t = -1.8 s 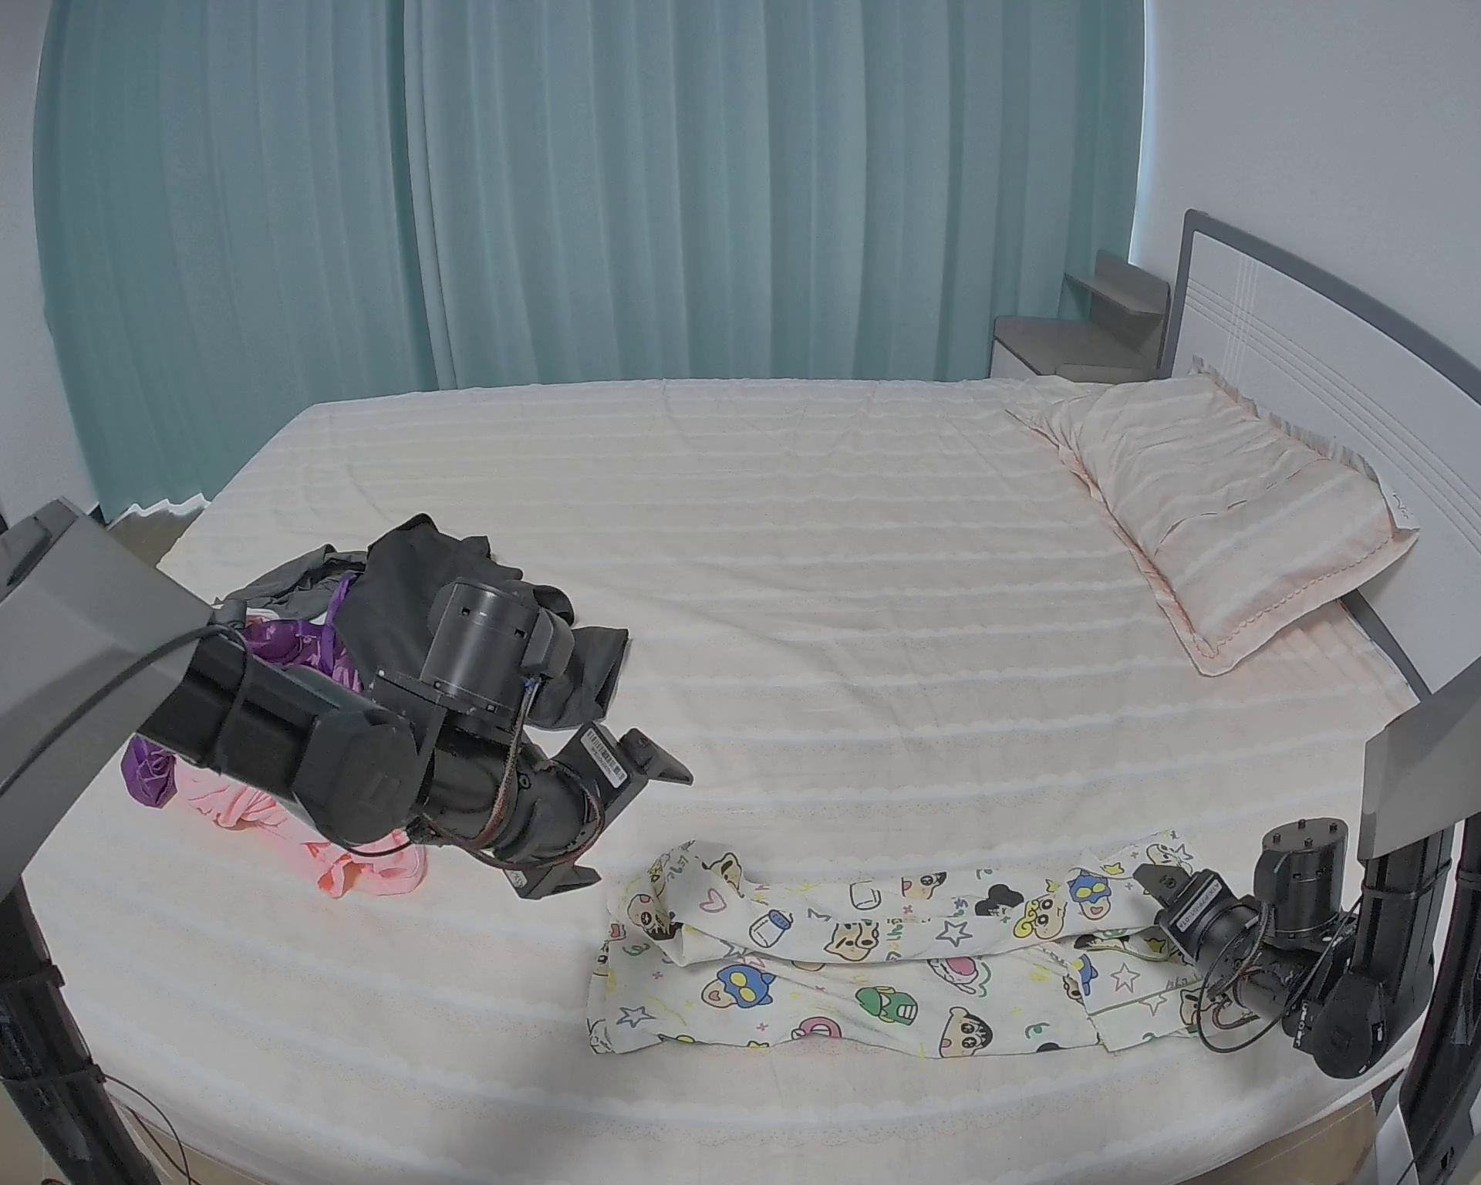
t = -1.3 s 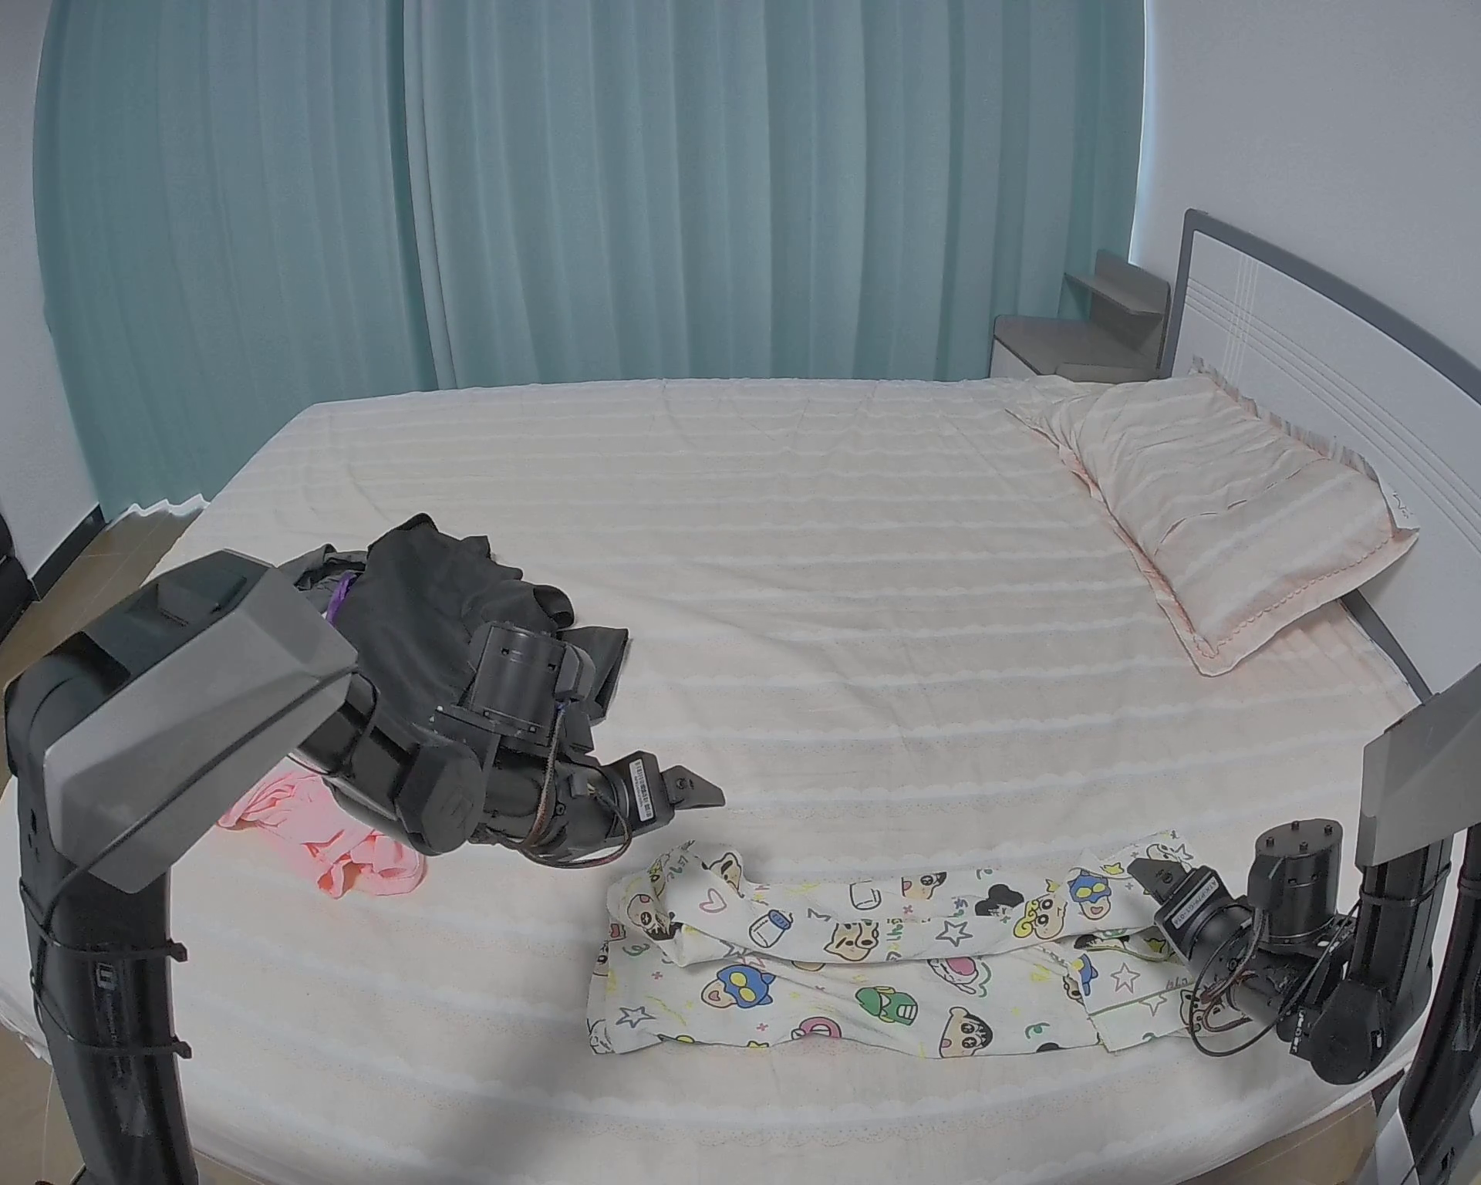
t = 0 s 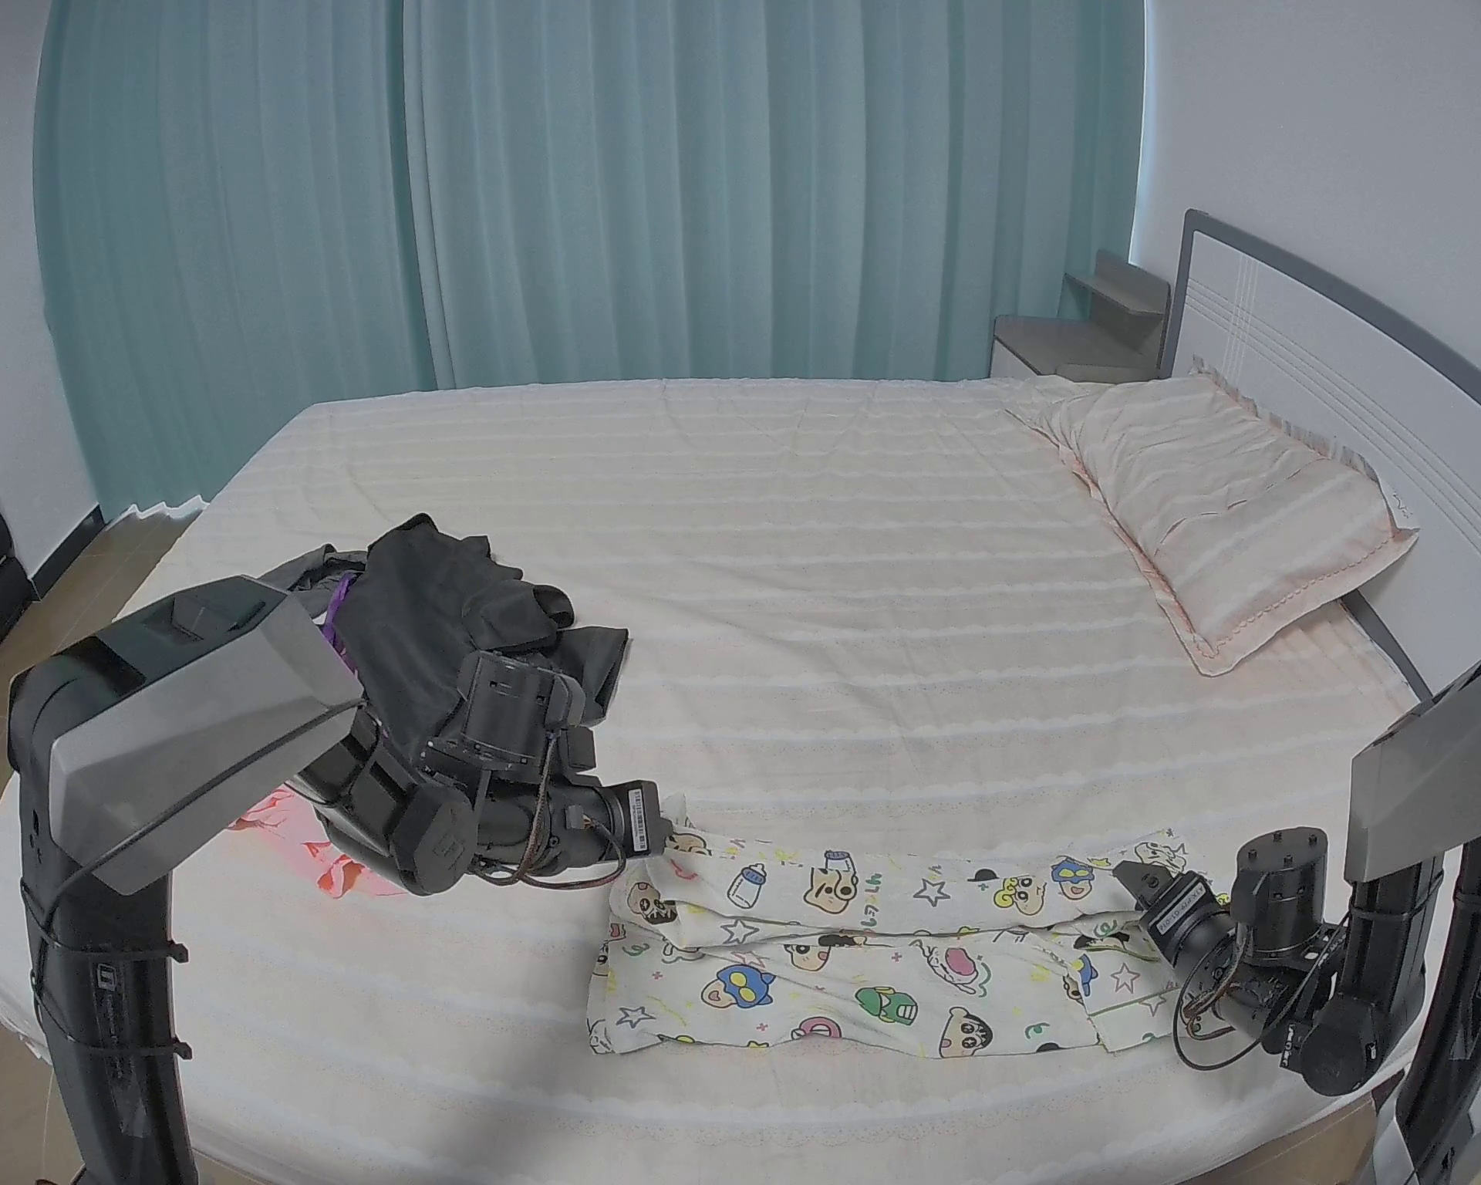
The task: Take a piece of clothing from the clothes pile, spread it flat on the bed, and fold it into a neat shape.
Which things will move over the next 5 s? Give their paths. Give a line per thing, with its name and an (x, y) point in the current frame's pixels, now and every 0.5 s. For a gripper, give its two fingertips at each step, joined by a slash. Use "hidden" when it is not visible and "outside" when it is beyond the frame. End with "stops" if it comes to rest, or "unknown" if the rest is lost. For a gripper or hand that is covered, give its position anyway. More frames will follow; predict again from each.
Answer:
white cartoon-print shirt: (912, 944) (900, 933) (900, 933) (906, 920) (913, 908) (918, 894) (921, 882) (921, 900) (921, 931) (921, 947) (919, 947)
robot's left gripper: (664, 829)/(668, 828) (687, 766)/(691, 766) (701, 762)/(705, 762) (694, 735)/(699, 734) (663, 700)/(668, 699) (655, 706)/(659, 706) (650, 683)/(655, 682) (643, 731)/(647, 731) (636, 825)/(641, 824) (637, 902)/(642, 902) (570, 939)/(681, 927)
robot's right gripper: (1122, 870)/(1170, 944) (1124, 868)/(1163, 950) (1129, 839)/(1161, 922) (1151, 859)/(1153, 864) (1177, 806)/(1179, 809) (1190, 760)/(1192, 764) (1212, 732)/(1213, 736) (1215, 749)/(1217, 753) (1206, 809)/(1208, 812) (1199, 869)/(1201, 872) (1181, 858)/(1221, 912)

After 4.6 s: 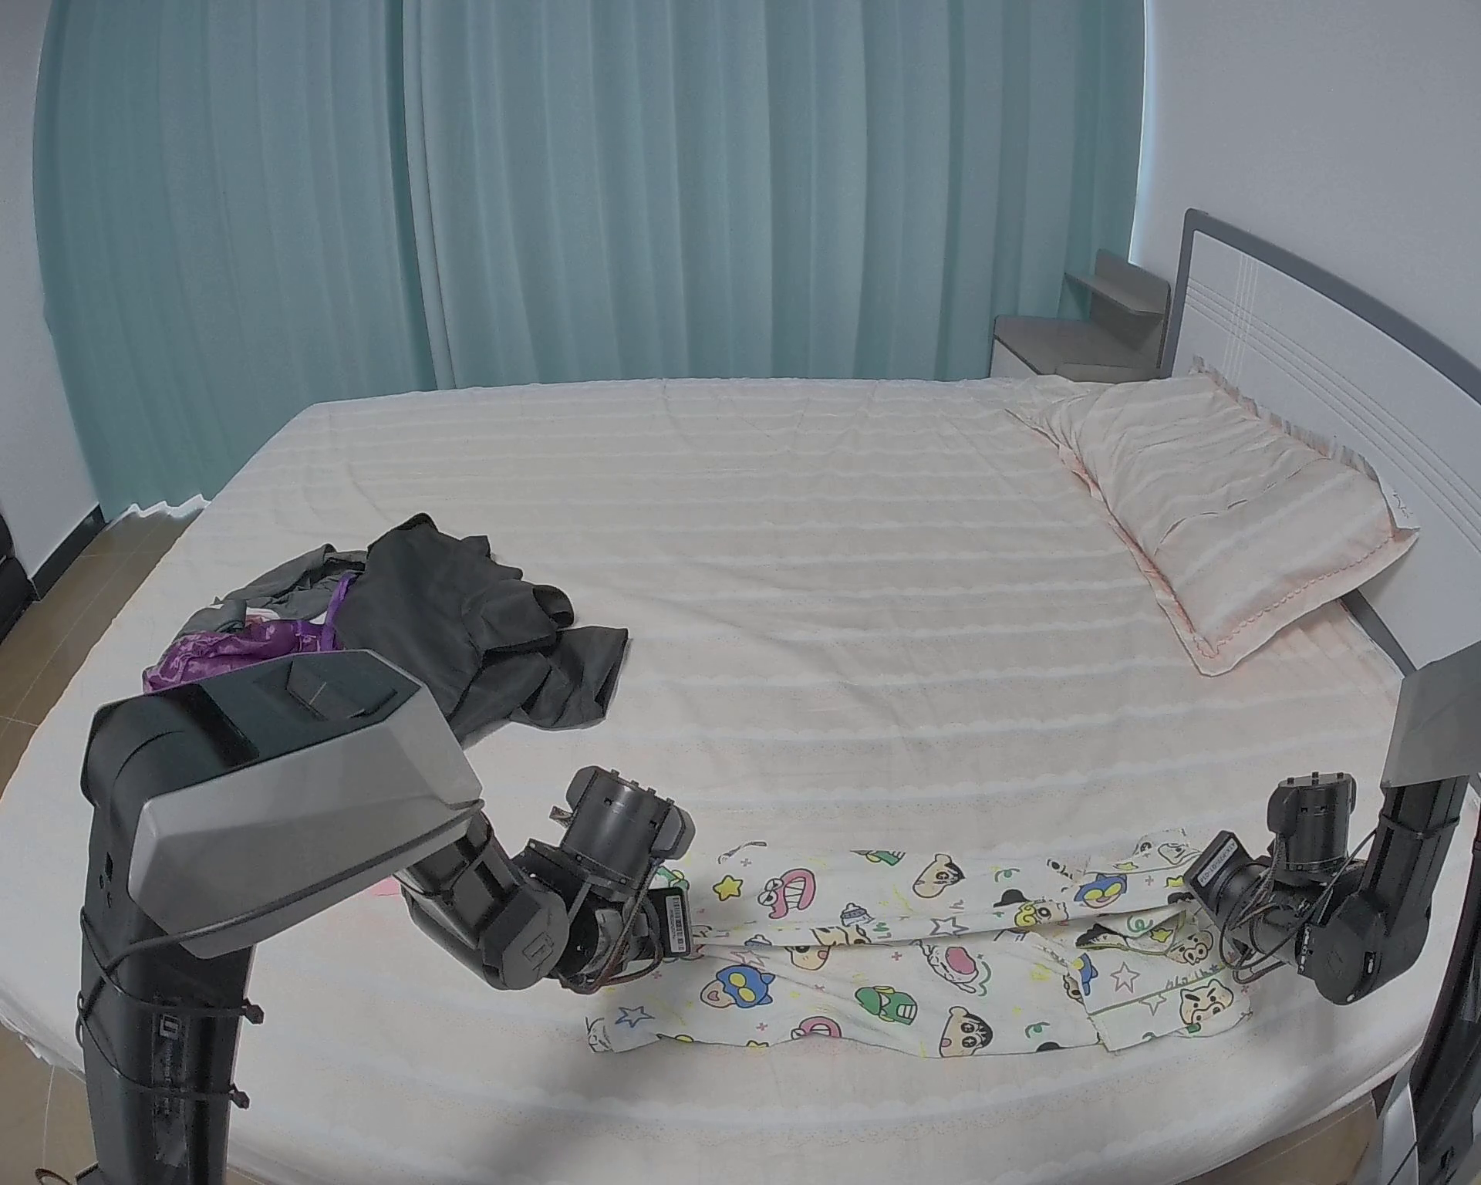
white cartoon-print shirt: (921, 949) (919, 947) (919, 947) (919, 947) (919, 947) (919, 947) (918, 946) (887, 942) (797, 935) (639, 921) (616, 916)
robot's left gripper: (633, 918)/(637, 918) (564, 933)/(677, 919) (518, 918)/(629, 879) (537, 945)/(641, 918) (564, 921)/(666, 907) (609, 935)/(713, 932) (665, 938)/(671, 938) (627, 904)/(634, 903) (506, 868)/(512, 866) (307, 802)/(311, 798) (365, 767)/(370, 763)
robot's right gripper: (1197, 875)/(1200, 879) (1181, 852)/(1229, 918) (1240, 836)/(1278, 912) (1239, 825)/(1267, 911) stops

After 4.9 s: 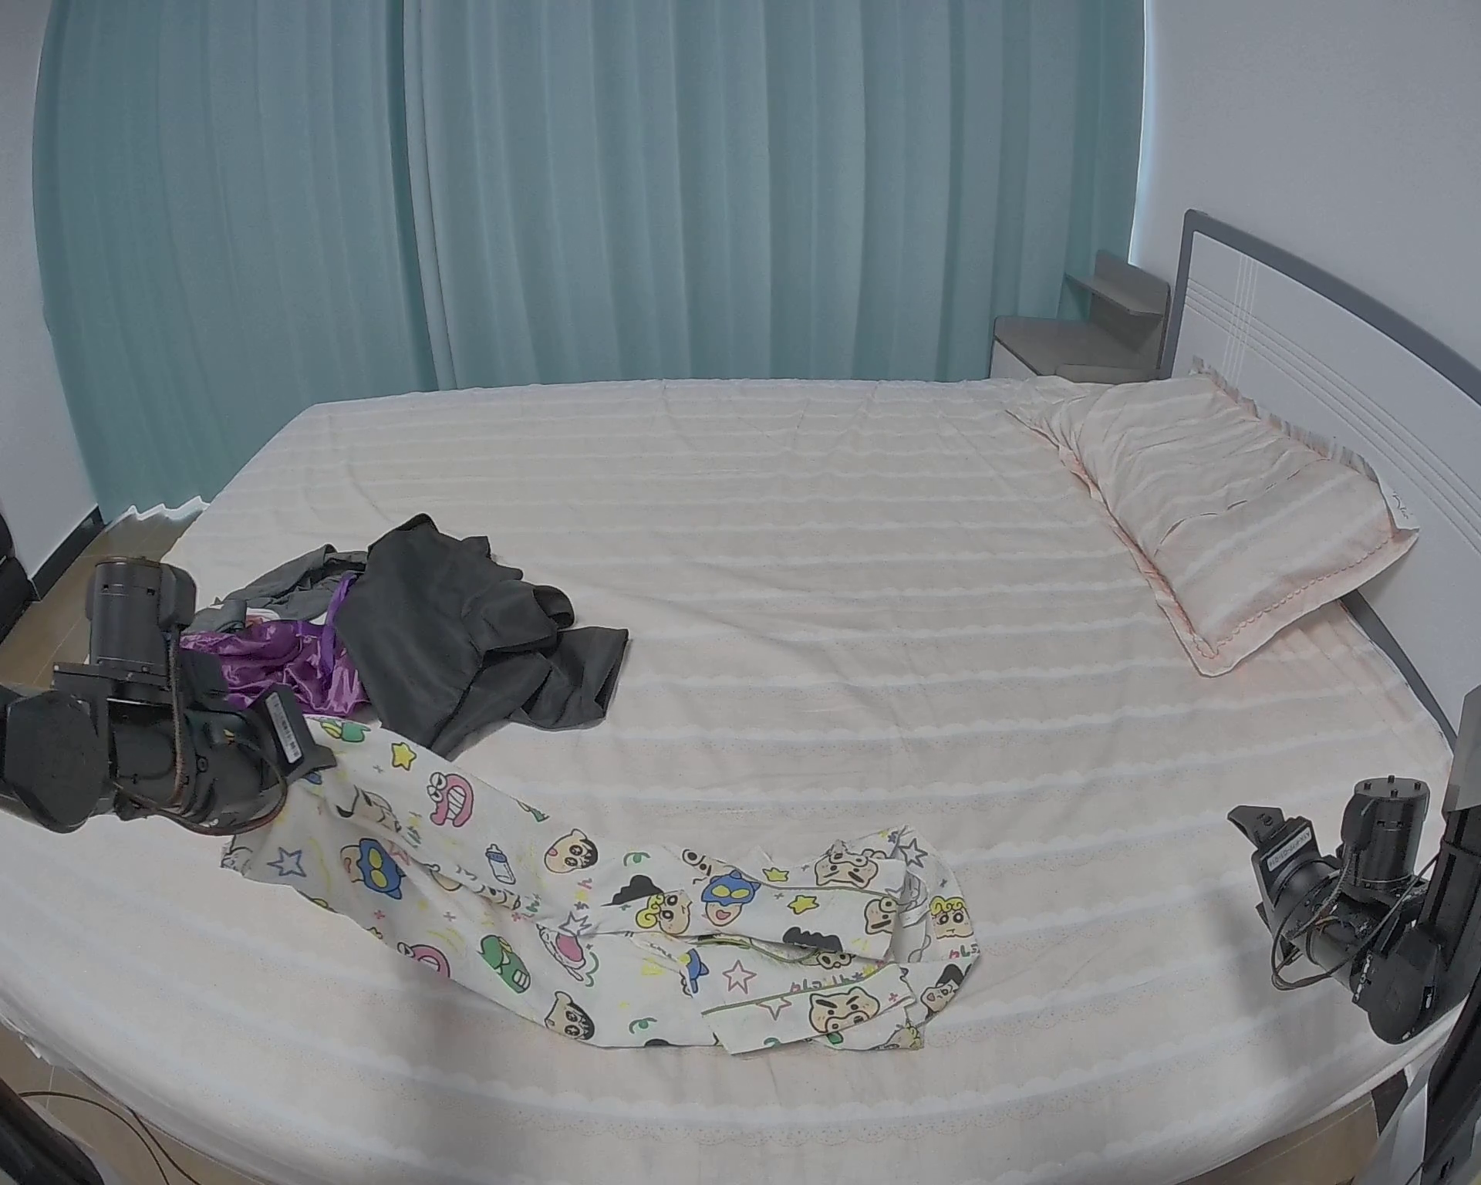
white cartoon-print shirt: (592, 912) (713, 933) (768, 928) (787, 919) (788, 937) (792, 932) (796, 915) (799, 898) (823, 894) (859, 898) (896, 903)
robot's left gripper: (329, 765)/(334, 761) (582, 762)/(590, 759) (807, 780)/(814, 776) (869, 741)/(876, 737) (829, 777)/(928, 690) (739, 870)/(835, 775) (546, 940)/(618, 828) (513, 916)/(555, 783) (471, 884)/(497, 750) (476, 905)/(504, 774) (480, 919)/(511, 791)
robot's right gripper: (1236, 816)/(1262, 904) (1234, 816)/(1261, 904) (1232, 819)/(1259, 906) (1231, 820)/(1258, 907) (1231, 820)/(1258, 907) (1220, 822)/(1248, 910) (1102, 860)/(1163, 921) (956, 871)/(1036, 906) (923, 889)/(1003, 923) (926, 930)/(1011, 959) (937, 938)/(1020, 967)

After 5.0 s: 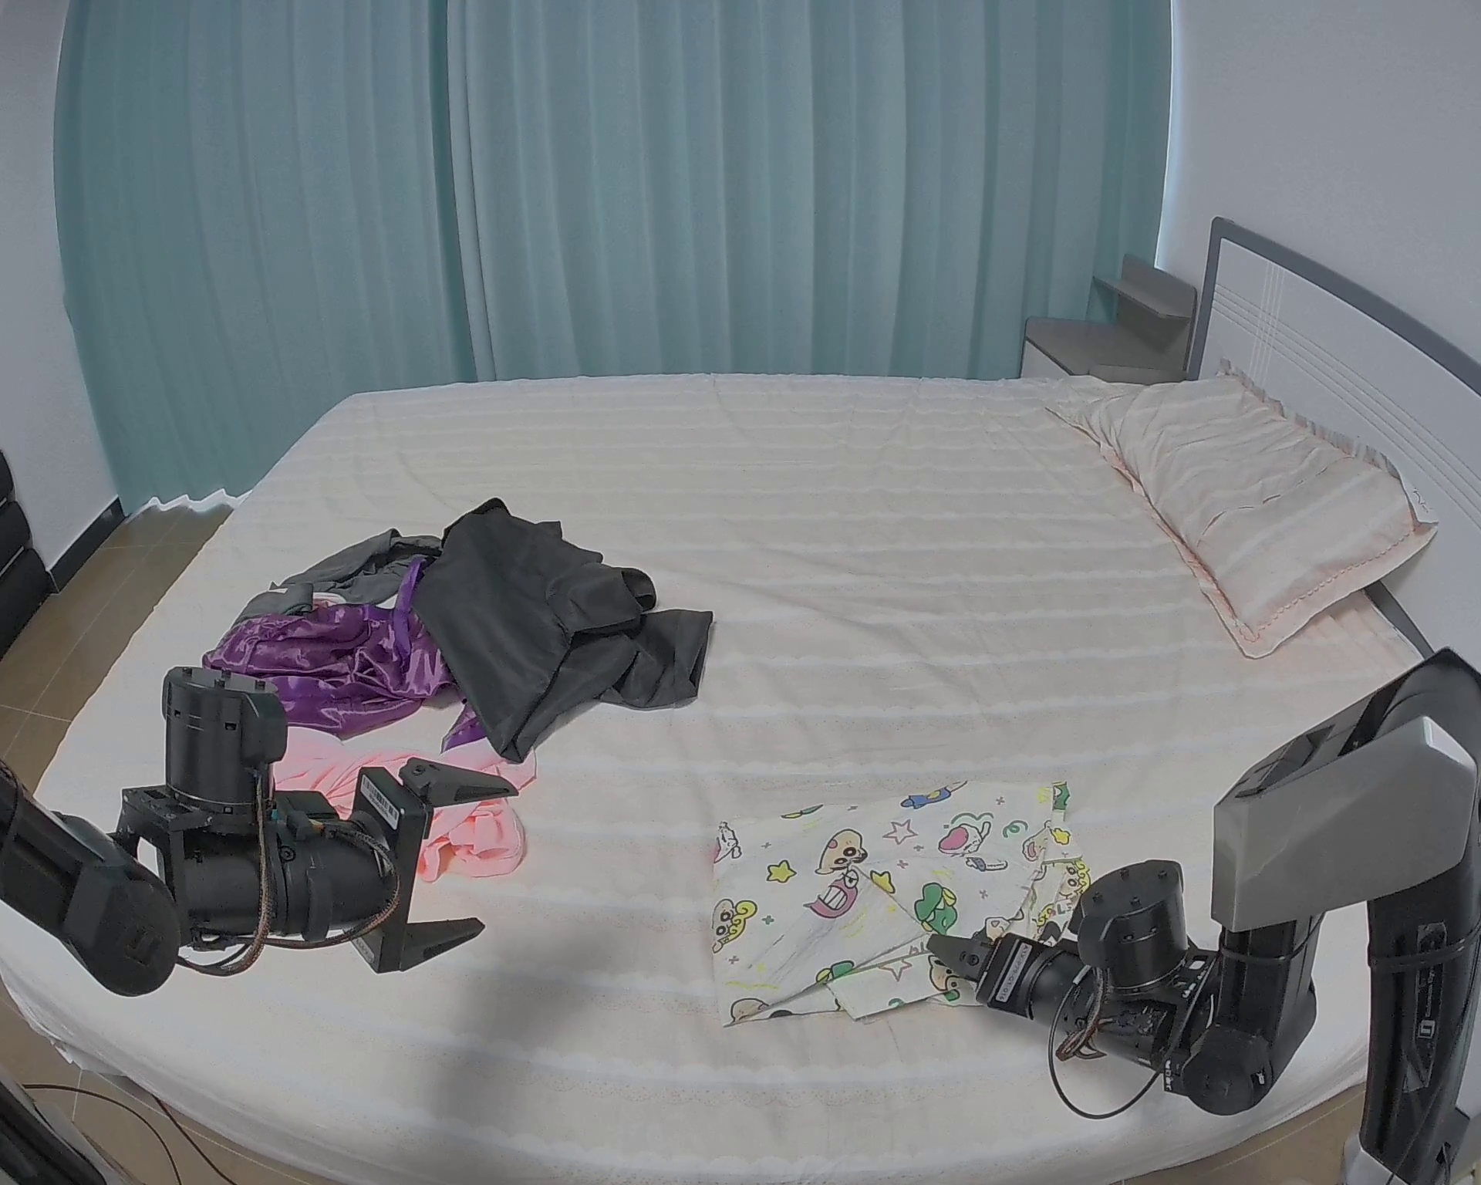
robot's left gripper: (480, 919)/(511, 791) (482, 923)/(514, 797) (482, 923)/(514, 796) (483, 925)/(516, 798) (484, 926)/(516, 799) (488, 930)/(521, 804) (500, 947)/(538, 822) (501, 948)/(538, 824) (501, 950)/(539, 827) (505, 956)/(544, 834) (514, 965)/(554, 844)
robot's right gripper: (937, 938)/(1020, 967) (939, 922)/(1020, 953) (993, 935)/(996, 936) (1033, 965)/(1037, 966) (979, 942)/(1062, 966) (1019, 952)/(1023, 954) (1073, 961)/(1076, 962) (1099, 955)/(1101, 956) (1096, 949)/(1122, 957) (1066, 816)/(1133, 848) (1005, 777)/(1074, 809)

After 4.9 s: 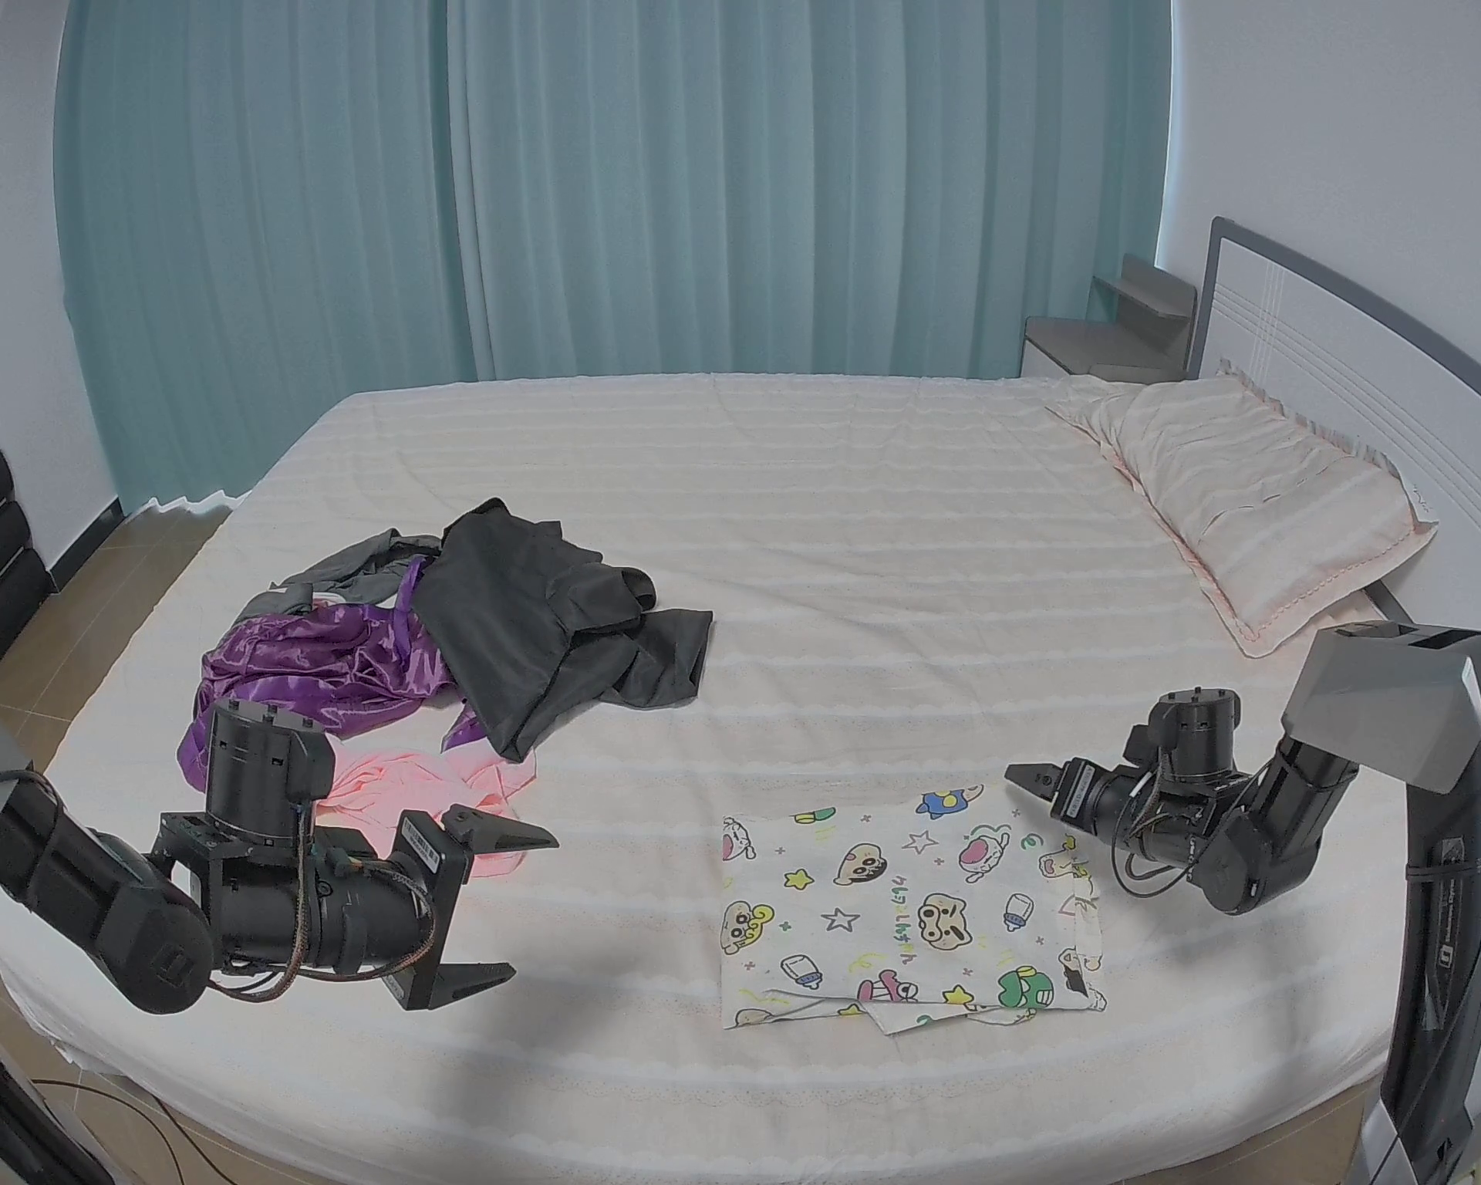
white cartoon-print shirt: (912, 910) (914, 910) (916, 910) (915, 909) (914, 907) (878, 913) (843, 920) (822, 924) (823, 925) (820, 931) (814, 939)
robot's left gripper: (512, 964)/(552, 843) (515, 967)/(556, 846) (515, 968)/(556, 847) (518, 963)/(560, 843) (582, 948)/(636, 842) (615, 963)/(684, 871) (587, 946)/(679, 894) (596, 908)/(687, 872) (638, 911)/(729, 879) (673, 914)/(682, 910) (654, 919)/(663, 914)
robot's right gripper: (1012, 772)/(1080, 804) (1032, 798)/(1049, 806) (1065, 790)/(1068, 792) (1061, 782)/(1108, 809) (1070, 826)/(1131, 863) (1055, 855)/(1115, 888) (1015, 868)/(1079, 895) (951, 879)/(1018, 899) (911, 900)/(978, 914) (943, 907)/(949, 908) (949, 904)/(954, 905)

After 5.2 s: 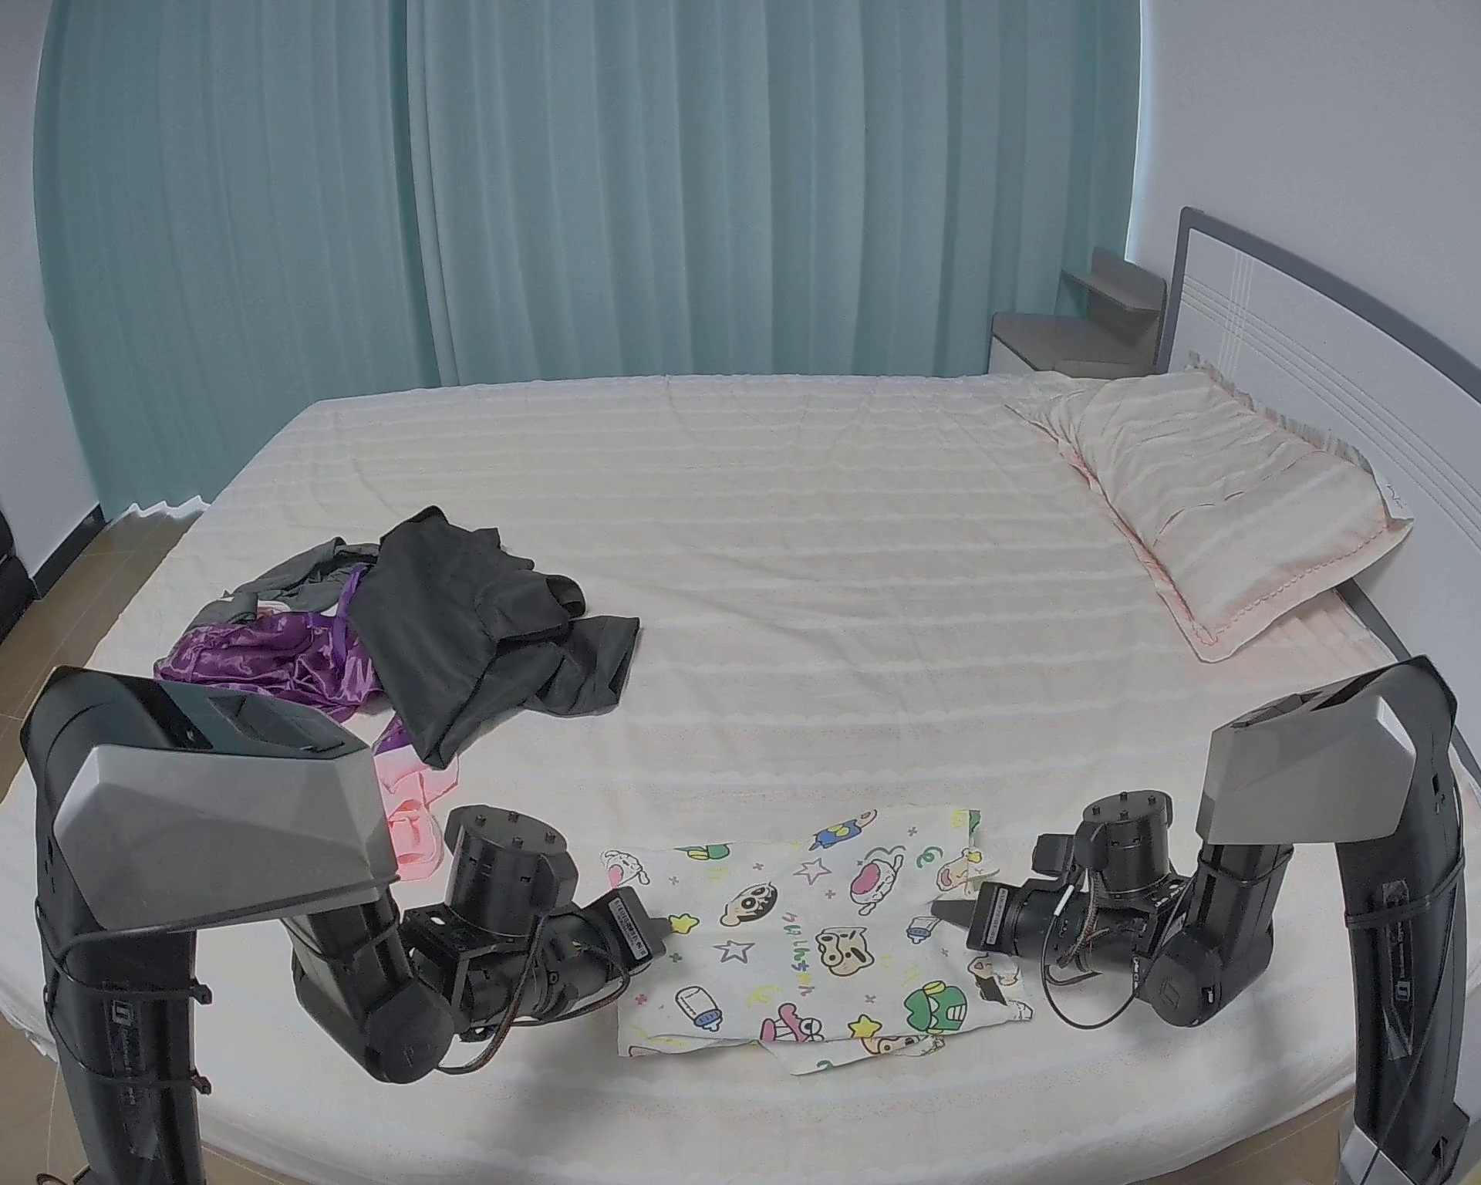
white cartoon-print shirt: (812, 942) (800, 954) (787, 967) (778, 980) (778, 996) (778, 1002) (777, 989) (776, 968) (775, 946) stops
robot's left gripper: (646, 926)/(655, 922) (623, 950)/(631, 945) (609, 962)/(617, 957) (595, 964)/(602, 958) (580, 986)/(613, 964) (530, 1019)/(598, 950) stops
robot's right gripper: (949, 901)/(954, 903) (948, 904)/(953, 905) (945, 916)/(950, 917) (945, 931)/(949, 932) (919, 947)/(983, 954) (957, 990)/(1030, 994) (919, 1027)/(999, 1019) (895, 1013)/(976, 1005) (945, 1021)/(948, 1020) (987, 1042)/(991, 1042) (943, 951)/(1021, 947)

